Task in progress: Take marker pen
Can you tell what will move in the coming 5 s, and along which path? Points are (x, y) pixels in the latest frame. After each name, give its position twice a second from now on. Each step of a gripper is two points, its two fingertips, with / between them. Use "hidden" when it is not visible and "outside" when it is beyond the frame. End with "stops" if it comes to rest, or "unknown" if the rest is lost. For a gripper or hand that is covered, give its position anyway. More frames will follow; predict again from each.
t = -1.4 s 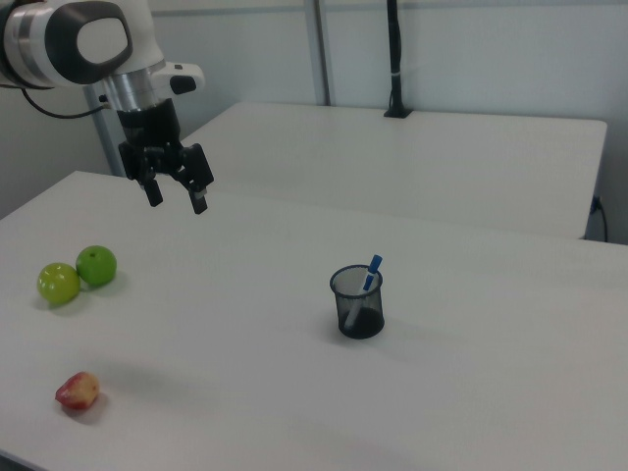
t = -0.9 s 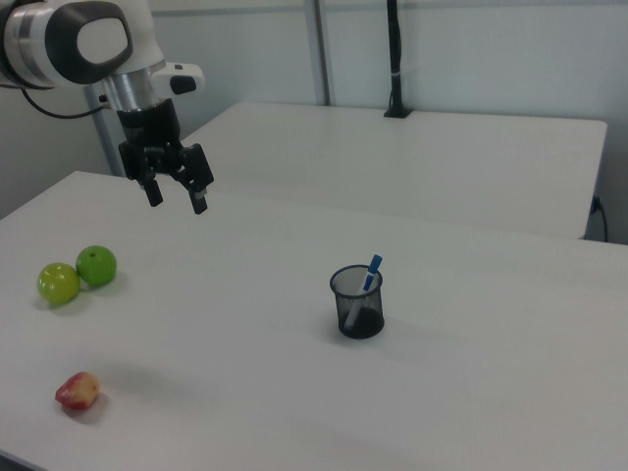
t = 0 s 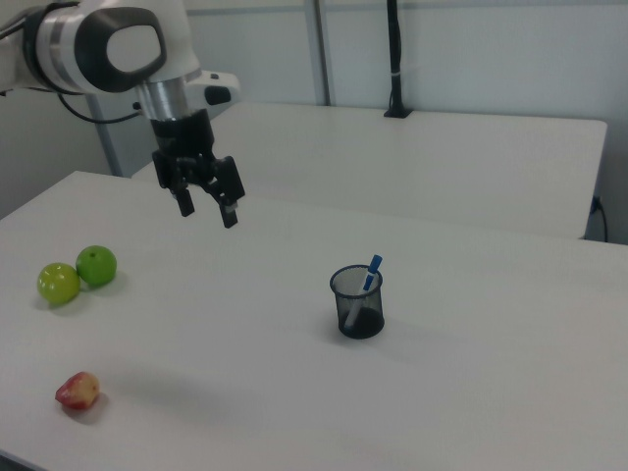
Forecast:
blue and white marker pen: (363, 292) (363, 292) (363, 292) (363, 292) (363, 292) (363, 292) (365, 294) (368, 295) (370, 288) (371, 263) (372, 239)
black mesh pen holder: (358, 301) (358, 301) (358, 301) (358, 301) (358, 301) (358, 301) (362, 303) (367, 306) stops
gripper: (232, 224)/(193, 214) (283, 239)/(242, 226) (343, 240)/(304, 227) (384, 252)/(344, 239) (398, 265)/(363, 253) (393, 267)/(371, 259) (388, 271)/(373, 265) (386, 269)/(376, 266) (385, 267)/(377, 264) (386, 263)/(378, 260) (388, 223)/(379, 221)

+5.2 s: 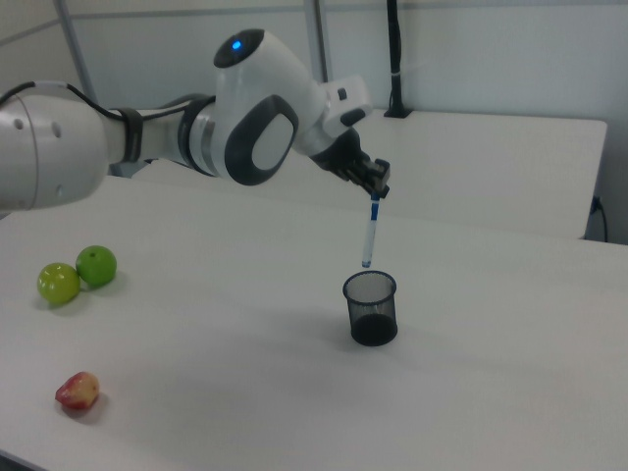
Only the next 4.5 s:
blue and white marker pen: (372, 227) (332, 207) (291, 188) (231, 214) (187, 241) (188, 269) (190, 298) (193, 312) (197, 316) (201, 321)
gripper: (385, 193)/(377, 191) (377, 169)/(368, 166) (303, 155)/(295, 153) (241, 169)/(234, 167) (198, 217)/(191, 216) (192, 246)/(185, 244) (206, 277)/(199, 275) (214, 286)/(207, 284) (220, 285)/(203, 281) (229, 280)/(196, 273)

